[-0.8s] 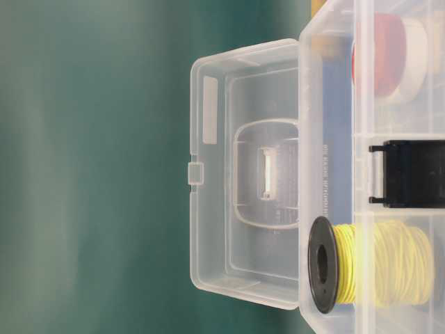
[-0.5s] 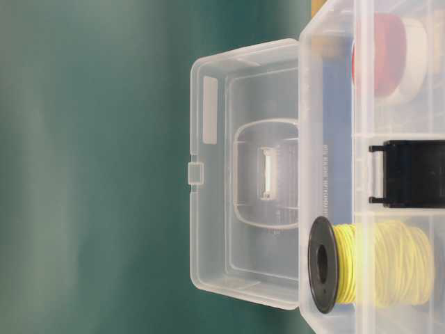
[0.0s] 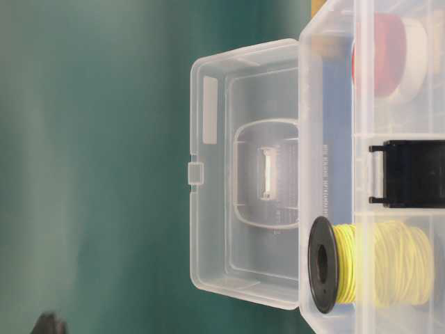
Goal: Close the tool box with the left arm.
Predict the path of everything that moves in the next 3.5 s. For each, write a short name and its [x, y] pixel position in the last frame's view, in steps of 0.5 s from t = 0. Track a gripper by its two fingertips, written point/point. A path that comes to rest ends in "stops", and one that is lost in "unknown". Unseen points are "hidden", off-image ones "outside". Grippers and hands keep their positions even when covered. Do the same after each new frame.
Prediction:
translucent tool box lid: [245, 174] [245, 174] [245, 174] [241, 174] [225, 173] [232, 168] [295, 167] [306, 167]
left gripper: outside outside outside [204, 221]/[199, 217] [170, 237]/[164, 232] [163, 270]/[157, 264] [52, 318]/[44, 313] outside

